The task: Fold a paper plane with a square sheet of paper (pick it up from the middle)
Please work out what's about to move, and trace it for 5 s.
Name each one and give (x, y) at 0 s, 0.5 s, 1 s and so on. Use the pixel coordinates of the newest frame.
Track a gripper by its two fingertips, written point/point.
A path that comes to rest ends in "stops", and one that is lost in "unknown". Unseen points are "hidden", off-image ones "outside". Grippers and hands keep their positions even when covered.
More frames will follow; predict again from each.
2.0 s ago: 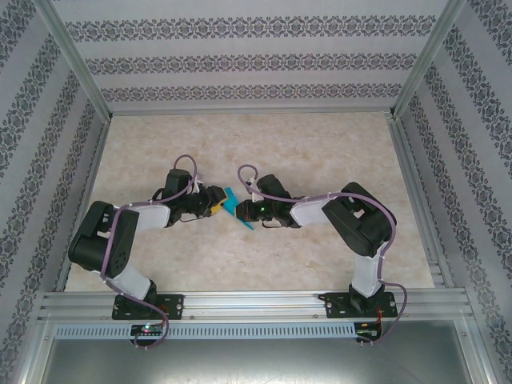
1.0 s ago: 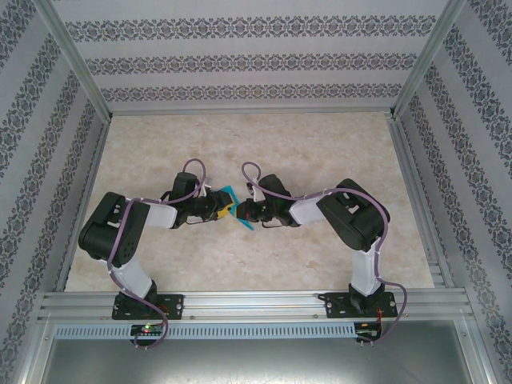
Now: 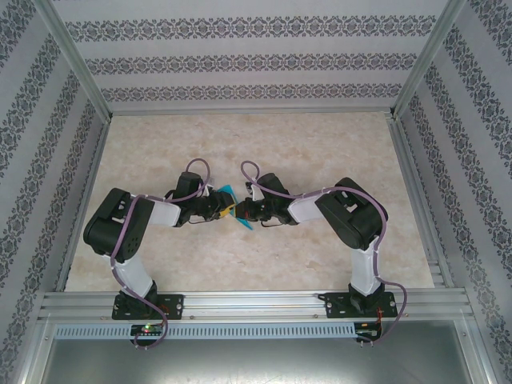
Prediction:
robot's right gripper: (235, 214)/(235, 214) (234, 214)/(236, 215) (239, 219)/(243, 220) (241, 223)/(242, 223) (241, 222)/(244, 222) (245, 226)/(246, 226) (246, 226)/(248, 226) (248, 223)/(252, 224) (237, 221)/(237, 221) (240, 223)/(240, 223) (245, 229)/(245, 229)

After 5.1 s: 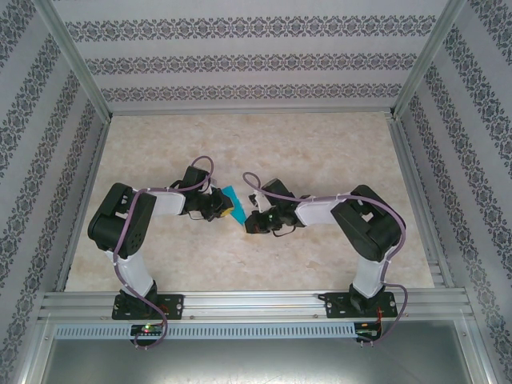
robot's left gripper: (231, 210)/(233, 209) (231, 210)/(233, 209) (232, 210)/(233, 208) (231, 210)/(236, 206) (226, 201)/(232, 199) (224, 202)/(230, 199) (210, 194)/(213, 192) (205, 184)/(206, 183) (236, 209)/(236, 209) (230, 204)/(230, 204) (209, 187)/(210, 187)
robot's right gripper: (246, 231)/(246, 231) (253, 236)/(253, 236) (239, 220)/(239, 220) (241, 223)/(241, 223) stops

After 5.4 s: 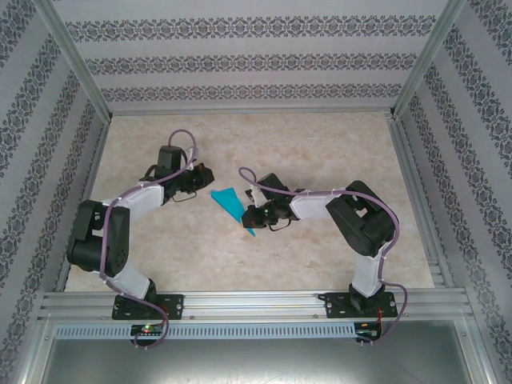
teal folded paper plane: (234, 206) (234, 207) (235, 208) (236, 208) (235, 207) (234, 207) (234, 207) (234, 207) (234, 207) (245, 196) (258, 195)
robot's left gripper: (214, 177)/(214, 177) (234, 207)/(234, 207) (234, 207)/(234, 207) (234, 207)/(234, 207) (234, 206)/(234, 205) (218, 194)/(237, 189) (225, 201)/(247, 199) (222, 212)/(237, 209) (225, 213)/(232, 211) (238, 194)/(238, 193) (250, 196)/(251, 196)
robot's right gripper: (244, 226)/(244, 226) (244, 226)/(244, 226) (236, 218)/(236, 218) (244, 227)/(244, 227) (261, 238)/(261, 238) (268, 198)/(292, 201) (283, 185)/(307, 191) (283, 186)/(306, 193) (281, 189)/(304, 195) (283, 182)/(305, 189) (272, 191)/(289, 196)

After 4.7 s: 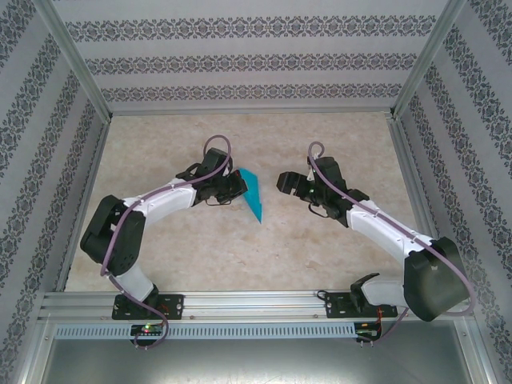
teal folded paper plane: (250, 190) (250, 198) (236, 204) (234, 204) (234, 204) (236, 205) stops
robot's left gripper: (245, 190)/(246, 190) (242, 197)/(243, 197) (227, 207)/(227, 206) (224, 208)/(225, 208) (225, 209)/(226, 208) (225, 209)/(226, 208) (226, 209)/(226, 209) (226, 209)/(227, 209) (227, 209)/(227, 209) (227, 209)/(227, 209) (221, 207)/(226, 203)
robot's right gripper: (281, 181)/(301, 188) (265, 196)/(282, 200) (248, 201)/(260, 202) (236, 206)/(243, 206) (235, 208)/(243, 207) (237, 209)/(248, 208) (237, 209)/(250, 208) (237, 217)/(250, 216) (233, 218)/(246, 218) (233, 218)/(245, 218) (237, 221)/(245, 220)

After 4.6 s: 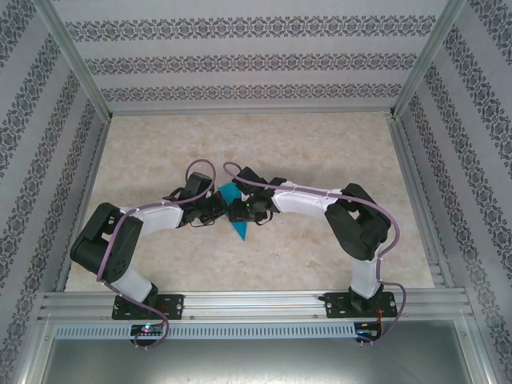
teal folded paper plane: (235, 206) (238, 207) (242, 209) (260, 197) (262, 199) (263, 190) (262, 183) (261, 175) (261, 170) stops
robot's left gripper: (227, 209)/(227, 209) (216, 205)/(223, 200) (194, 210)/(212, 197) (184, 209)/(207, 195) (184, 211)/(207, 197) (184, 211)/(208, 197) (185, 210)/(208, 197) (181, 181)/(205, 169) (141, 173)/(169, 162) (128, 199)/(156, 190) (145, 185)/(172, 182)
robot's right gripper: (233, 218)/(244, 218) (237, 220)/(245, 220) (246, 215)/(248, 215) (263, 203)/(267, 203) (265, 206)/(269, 206) (268, 198)/(269, 198) (265, 183)/(268, 183) (262, 176)/(271, 176) (308, 148)/(338, 152) (352, 186)/(381, 193) (336, 173)/(364, 176)

